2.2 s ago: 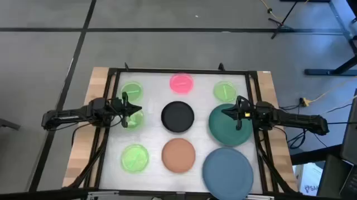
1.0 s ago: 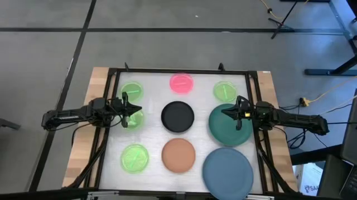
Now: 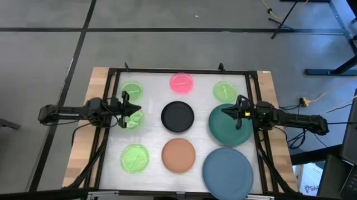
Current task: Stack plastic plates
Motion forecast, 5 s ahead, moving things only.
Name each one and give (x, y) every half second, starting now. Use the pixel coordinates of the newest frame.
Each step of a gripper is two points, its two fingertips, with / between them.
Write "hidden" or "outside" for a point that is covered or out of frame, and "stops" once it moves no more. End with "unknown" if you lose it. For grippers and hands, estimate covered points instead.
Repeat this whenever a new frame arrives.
large teal plate: (230, 124) (230, 124) (230, 124) (230, 124) (230, 124) (229, 122) (227, 120) (226, 122) (228, 137) (229, 151) (230, 162)
robot's left gripper: (142, 108)/(142, 108) (157, 110)/(157, 110) (185, 118)/(185, 118) (207, 128)/(207, 129) (215, 133)/(214, 137) (215, 134)/(213, 138) (213, 133)/(212, 137) (213, 135)/(212, 135) (216, 146)/(216, 146) (214, 171)/(214, 171) (215, 176)/(214, 176)
robot's right gripper: (222, 110)/(222, 110) (224, 106)/(224, 106) (225, 105)/(225, 105) (228, 108)/(227, 107) (227, 108)/(227, 108) (226, 109)/(226, 108) (226, 108)/(226, 108) (226, 108)/(226, 108) (230, 112)/(230, 112) (236, 117)/(236, 117) (233, 118)/(233, 117)

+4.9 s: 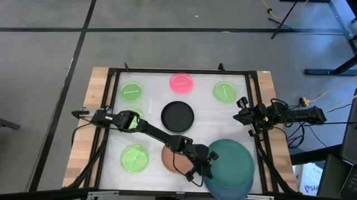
large teal plate: (230, 163) (227, 159) (228, 172) stops
black plate: (177, 117) (177, 117) (177, 117) (177, 117) (177, 117) (177, 117) (177, 117) (179, 115) (185, 116) (200, 131) (217, 153)
robot's left gripper: (213, 177)/(213, 178) (216, 174)/(214, 177) (217, 154)/(216, 158) (200, 134)/(200, 139) (188, 127)/(189, 131) (188, 129)/(189, 133) (187, 127)/(188, 131) (186, 128)/(187, 131) (187, 130)/(187, 130) (198, 144)/(198, 144) (209, 170)/(209, 171)
robot's right gripper: (234, 117)/(234, 117) (232, 118)/(232, 118) (230, 118)/(230, 117) (227, 117)/(227, 116) (226, 115)/(226, 114) (223, 116)/(223, 113) (223, 118)/(222, 113) (223, 118)/(222, 113) (223, 118)/(222, 112) (233, 118)/(230, 112) (236, 120)/(232, 115)

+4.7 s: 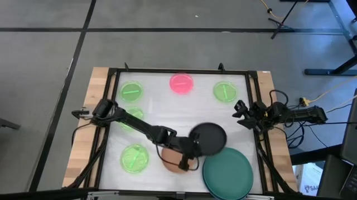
black plate: (208, 139) (224, 162) (223, 172) stops
peach plate: (178, 156) (178, 156) (178, 156) (178, 156) (178, 156) (178, 156) (178, 156) (178, 156) (178, 156) (180, 156) (189, 156)
robot's left gripper: (203, 155)/(203, 156) (211, 176)/(211, 177) (215, 184)/(213, 186) (209, 177)/(206, 181) (190, 162)/(188, 166) (180, 140)/(180, 146) (177, 138)/(177, 142) (180, 139)/(180, 143) (179, 137)/(179, 141) (177, 138)/(178, 141) (184, 137)/(184, 138)
robot's right gripper: (237, 121)/(233, 115) (236, 120)/(232, 114) (233, 119)/(229, 114) (231, 118)/(228, 113) stops

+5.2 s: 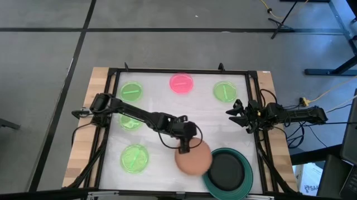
peach plate: (193, 157) (215, 171) (223, 174) (226, 174) (224, 171) stops
small translucent green plate: (135, 158) (135, 158) (135, 158) (135, 158) (135, 158) (135, 158) (135, 158) (135, 158) (134, 158) (134, 153) (141, 147)
robot's left gripper: (193, 138)/(193, 139) (215, 149)/(215, 149) (223, 154)/(223, 155) (218, 151)/(217, 155) (187, 143)/(187, 147) (152, 138)/(155, 142) (149, 151)/(152, 154) (147, 156)/(150, 158) (147, 155)/(150, 158) (146, 155)/(148, 157) (150, 155)/(150, 156)

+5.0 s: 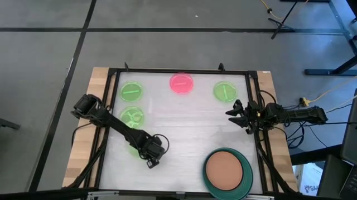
small translucent green plate: (141, 147) (159, 140) (173, 133) (173, 133) (184, 140) (195, 147) (206, 154) (220, 163) (224, 169) stops
robot's left gripper: (150, 155)/(150, 156) (168, 154)/(168, 154) (172, 145)/(172, 146) (171, 145)/(170, 150) (171, 144)/(170, 148) (182, 148)/(182, 148) (202, 166)/(202, 166) (215, 175)/(215, 175) (216, 173)/(214, 176) (200, 155)/(199, 159) (155, 125)/(157, 129)

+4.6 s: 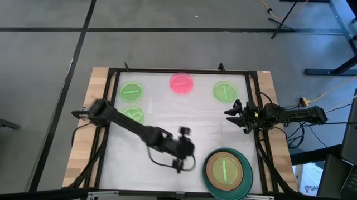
small translucent green plate: (132, 118) (132, 118) (133, 117) (140, 119) (171, 125) (197, 142) (220, 168) stops
robot's left gripper: (193, 147)/(192, 152) (149, 126)/(151, 129) (140, 124)/(142, 126) (142, 125)/(142, 125) (170, 132)/(170, 132) (189, 149)/(189, 149) (208, 175)/(208, 175) (215, 176)/(215, 177) (215, 171)/(213, 175) (201, 154)/(200, 158) (178, 130)/(179, 135)

